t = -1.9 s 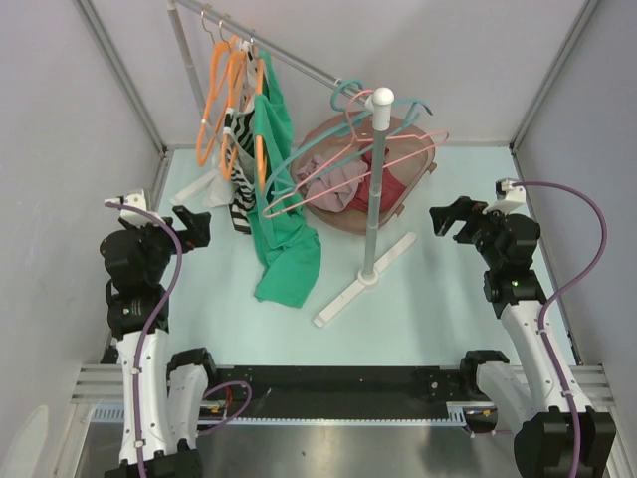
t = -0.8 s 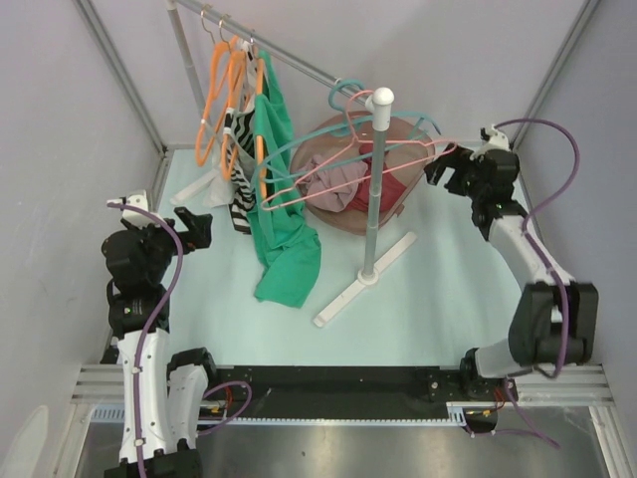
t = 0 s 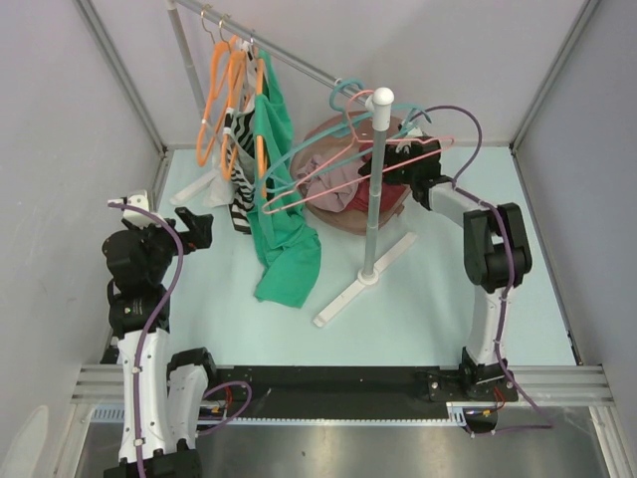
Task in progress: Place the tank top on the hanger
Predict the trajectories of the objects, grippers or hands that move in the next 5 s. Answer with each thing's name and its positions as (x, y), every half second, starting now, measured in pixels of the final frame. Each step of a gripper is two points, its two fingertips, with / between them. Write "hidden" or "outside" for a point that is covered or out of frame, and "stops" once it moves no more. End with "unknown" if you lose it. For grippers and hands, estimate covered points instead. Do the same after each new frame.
dusty pink tank top: (333, 181) (333, 181) (333, 181) (363, 178) (394, 179) (434, 182) (475, 185) (446, 232) (434, 275) (433, 282) (433, 282)
teal plastic hanger: (342, 140) (340, 142) (342, 143) (342, 143) (340, 144) (338, 147) (337, 151) stops
dark red garment: (373, 185) (373, 185) (373, 185) (366, 188) (361, 188) stops
robot's left gripper: (176, 220)/(210, 215) (177, 220)/(211, 216) (178, 220)/(211, 216) (178, 220)/(212, 216) (178, 221)/(211, 216) (177, 221)/(211, 216) (176, 221)/(210, 216) (176, 221)/(210, 216) (186, 221)/(220, 218) (192, 218)/(226, 220) (155, 192)/(200, 203)
robot's right gripper: (360, 171)/(383, 172) (340, 172)/(363, 171) (349, 180)/(353, 180) (384, 172)/(384, 172) (433, 142)/(433, 142) (465, 136)/(465, 136) (503, 133)/(503, 133) (477, 175)/(477, 175) (467, 224)/(496, 242) (452, 223)/(480, 238) (446, 228)/(474, 241)

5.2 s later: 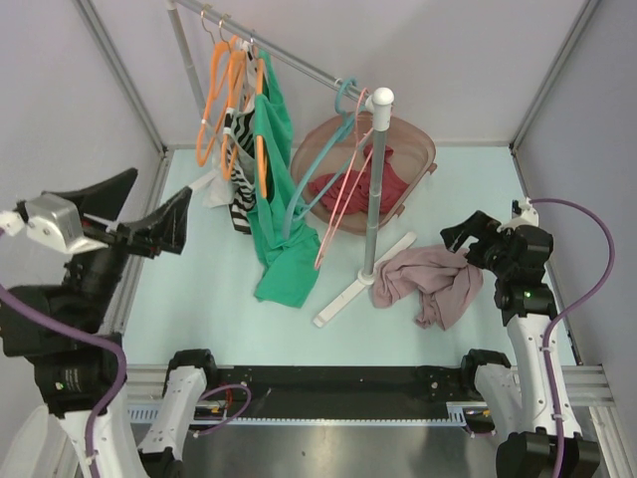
pink wire hanger: (353, 173) (351, 172) (351, 173) (352, 173) (354, 172) (355, 173) (350, 167) (347, 166) (315, 196) (279, 230) (272, 261)
teal plastic hanger: (333, 152) (335, 153) (337, 154) (339, 154) (342, 149) (343, 141) (339, 145) (334, 152) (336, 152) (339, 145) (343, 142)
robot's left gripper: (139, 165)/(188, 181) (215, 122)/(254, 136) (283, 141)/(322, 164) (347, 167)/(382, 194) (338, 167)/(375, 189) (336, 186)/(349, 193) (331, 179)/(331, 179) (322, 181)/(322, 181) (286, 216)/(286, 216) (245, 250)/(245, 250) (235, 274)/(235, 274)
robot's right gripper: (444, 231)/(470, 244) (443, 231)/(470, 244) (441, 236)/(467, 249) (440, 241)/(466, 253) (439, 242)/(465, 254) (438, 242)/(465, 254) (438, 242)/(464, 255) (438, 242)/(464, 255) (438, 243)/(464, 256) (439, 243)/(465, 256) (440, 239)/(469, 250)

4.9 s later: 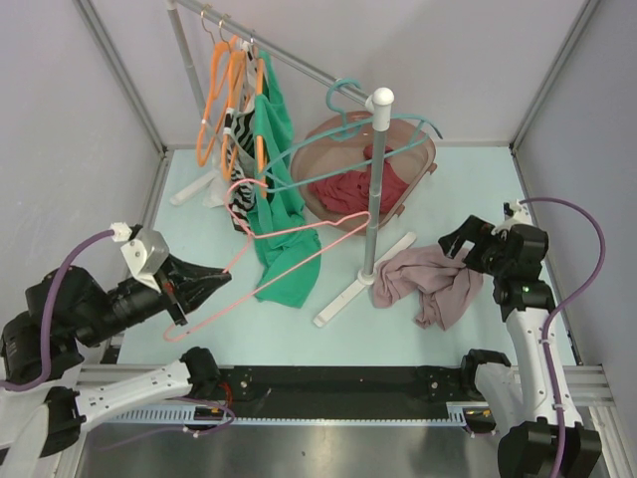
pink wire hanger: (264, 258) (312, 278) (336, 285) (358, 289) (364, 289) (392, 267) (416, 260) (422, 254) (424, 250) stops
robot's left gripper: (232, 273)/(232, 273) (287, 281)/(287, 281) (310, 285)/(310, 285) (329, 288)/(329, 288) (331, 283)/(333, 289) (302, 243)/(326, 277) (316, 280)/(336, 305) (344, 289)/(363, 312) (377, 290)/(400, 310) (391, 286)/(415, 300) (396, 301)/(399, 302)
robot's right gripper: (441, 239)/(469, 251) (424, 226)/(451, 219) (393, 270)/(400, 238) (369, 296)/(364, 267) (363, 277)/(363, 277) (387, 253)/(387, 253) (414, 245)/(414, 245) (423, 240)/(423, 240) (421, 233)/(421, 233) stops

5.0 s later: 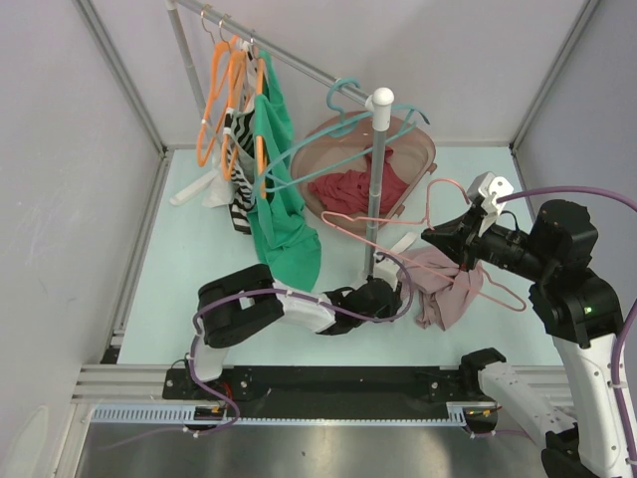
dusty pink tank top: (433, 282) (420, 286) (389, 294) (369, 301) (368, 302) (368, 302) (363, 303) (358, 304) (346, 309) (326, 313) (324, 319)
pink wire hanger: (424, 248) (424, 246) (423, 247) (418, 256) (414, 260) (404, 268) (385, 281) (377, 281) (364, 284) (361, 281) (376, 278)
teal plastic hanger: (341, 141) (340, 143) (339, 145) (337, 146) (336, 148) (336, 150) (335, 152) (335, 153) (337, 155) stops
robot's left gripper: (395, 300)/(401, 303) (368, 298)/(368, 298) (309, 274)/(309, 274) (280, 265)/(281, 265) (275, 290)/(295, 288) (298, 300)/(298, 300) (290, 268)/(290, 268) (283, 276)/(283, 276) (288, 262)/(288, 262) (273, 242)/(273, 242) (291, 259)/(291, 259)
robot's right gripper: (423, 231)/(423, 231) (423, 230)/(423, 230) (422, 228)/(422, 228) (417, 238)/(417, 238) (412, 245)/(412, 245) (404, 252)/(404, 252) (379, 272)/(379, 272) (379, 269)/(379, 269) (358, 274)/(358, 274) (360, 270)/(360, 270) (381, 265)/(381, 265)

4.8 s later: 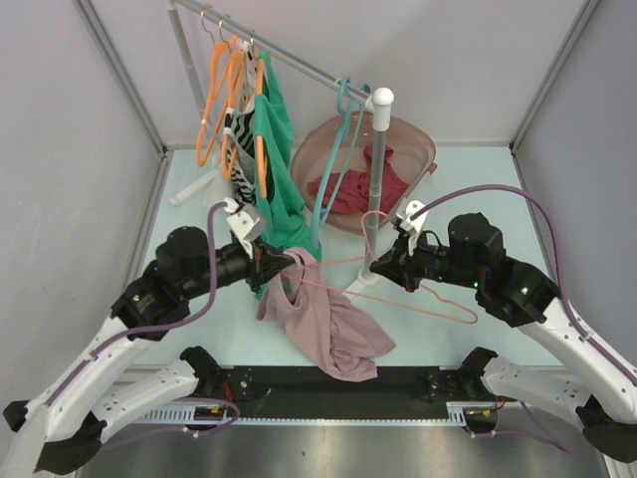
pink wire hanger: (372, 278) (381, 278) (396, 279) (415, 282) (411, 285) (404, 289) (395, 295) (377, 300) (358, 297) (350, 302) (350, 302)
robot's left gripper: (295, 258)/(295, 258) (283, 248)/(283, 248) (307, 265)/(307, 265) (345, 288)/(354, 295) (279, 264)/(311, 275) (255, 299)/(285, 303) (265, 300)/(265, 300) (266, 291)/(266, 291) (279, 291)/(279, 291) (301, 292)/(301, 292) (270, 278)/(296, 294)
robot's right gripper: (371, 265)/(371, 265) (375, 274)/(375, 274) (395, 262)/(395, 262) (414, 269)/(414, 269) (409, 269)/(409, 269) (400, 274)/(400, 274) (392, 285)/(392, 285) (370, 290)/(370, 290) (355, 285)/(355, 285) (346, 292)/(346, 292) (353, 287)/(353, 287)

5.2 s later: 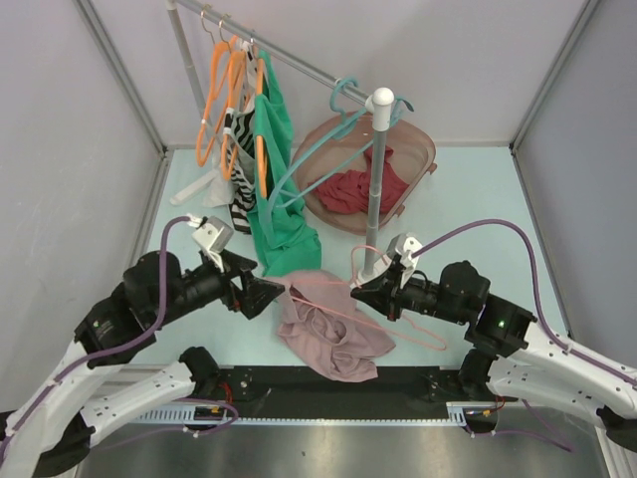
dusty pink tank top: (328, 326) (329, 329) (329, 334) (326, 339) (323, 339) (317, 336) (314, 335) (314, 335) (314, 335) (321, 329) (335, 321)
pink wire hanger: (350, 301) (349, 309) (345, 307) (342, 305) (338, 305) (322, 288) (313, 276) stops
robot's left gripper: (259, 264)/(285, 285) (289, 270)/(305, 300) (315, 287)/(321, 310) (323, 305)/(323, 305) (321, 308)/(321, 308) (306, 294)/(306, 294) (299, 277)/(299, 277) (298, 278)/(298, 278) (297, 278)/(297, 278) (294, 276)/(294, 276) (298, 281)/(298, 281)
robot's right gripper: (352, 292)/(352, 292) (347, 304)/(347, 304) (341, 301)/(341, 301) (342, 294)/(342, 294) (348, 293)/(353, 270) (384, 278)/(400, 248) (347, 339)/(361, 317) (326, 340)/(346, 322) (329, 339)/(336, 332) (368, 298)/(368, 298) (402, 276)/(402, 276)

